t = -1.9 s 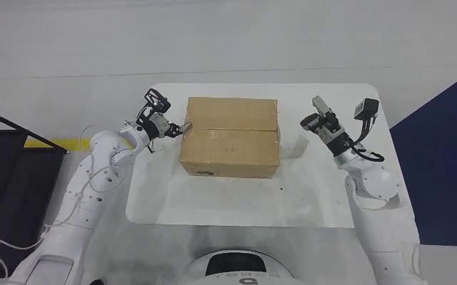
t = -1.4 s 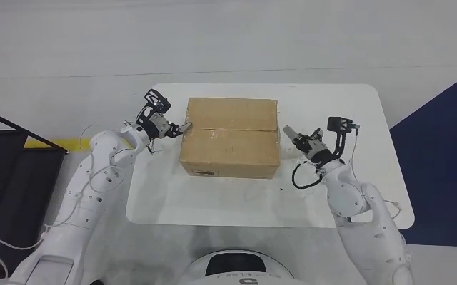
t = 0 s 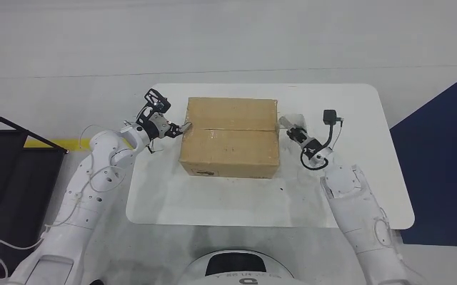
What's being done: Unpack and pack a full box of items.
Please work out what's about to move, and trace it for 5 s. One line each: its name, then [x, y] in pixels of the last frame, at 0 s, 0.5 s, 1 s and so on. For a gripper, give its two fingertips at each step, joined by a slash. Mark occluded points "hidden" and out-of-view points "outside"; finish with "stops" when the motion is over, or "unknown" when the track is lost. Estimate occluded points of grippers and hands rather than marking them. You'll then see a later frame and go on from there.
clear packing tape strip: [289, 128] [270, 130] [250, 132] [235, 133] [238, 126] [241, 120] [242, 115] [240, 117] [238, 118] [236, 119] [235, 120]
robot's right gripper: [280, 117]/[290, 124] [286, 110]/[307, 114] [222, 124]/[267, 114] [187, 116]/[243, 103] [258, 106]/[287, 117] [265, 103]/[284, 121] [262, 102]/[279, 118] [240, 113]/[260, 127] [265, 103]/[278, 118] [236, 114]/[255, 126] [226, 114]/[244, 126]

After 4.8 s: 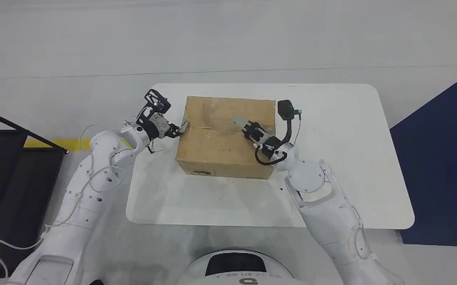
robot's left gripper: [165, 100]/[193, 127] [165, 100]/[193, 127] [152, 96]/[183, 119] [149, 74]/[184, 107] [182, 61]/[203, 103] [199, 70]/[213, 112] [201, 81]/[210, 123] [189, 82]/[202, 121] [182, 76]/[195, 117] [180, 87]/[192, 125] [169, 95]/[186, 124]
robot's right gripper: [231, 115]/[249, 127] [221, 114]/[240, 125] [215, 109]/[231, 125] [228, 103]/[241, 119] [238, 112]/[249, 128] [239, 116]/[249, 131] [239, 116]/[249, 131] [235, 115]/[245, 129] [232, 114]/[243, 128] [229, 115]/[241, 128] [222, 117]/[235, 128]

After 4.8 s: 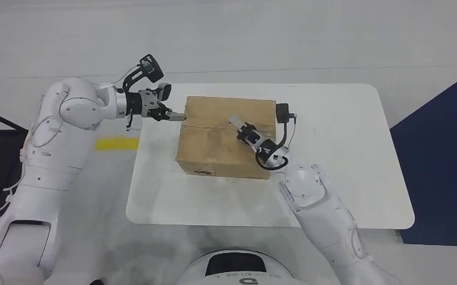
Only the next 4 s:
robot's left gripper: [170, 89]/[186, 119] [168, 100]/[187, 127] [156, 102]/[177, 122] [153, 105]/[174, 121] [156, 107]/[171, 113] stops
robot's right gripper: [228, 115]/[240, 127] [207, 118]/[222, 130] [196, 106]/[211, 119] [179, 107]/[198, 120] [177, 105]/[194, 119] [174, 104]/[188, 122] [171, 95]/[184, 115] [222, 89]/[225, 109] [267, 95]/[262, 114]

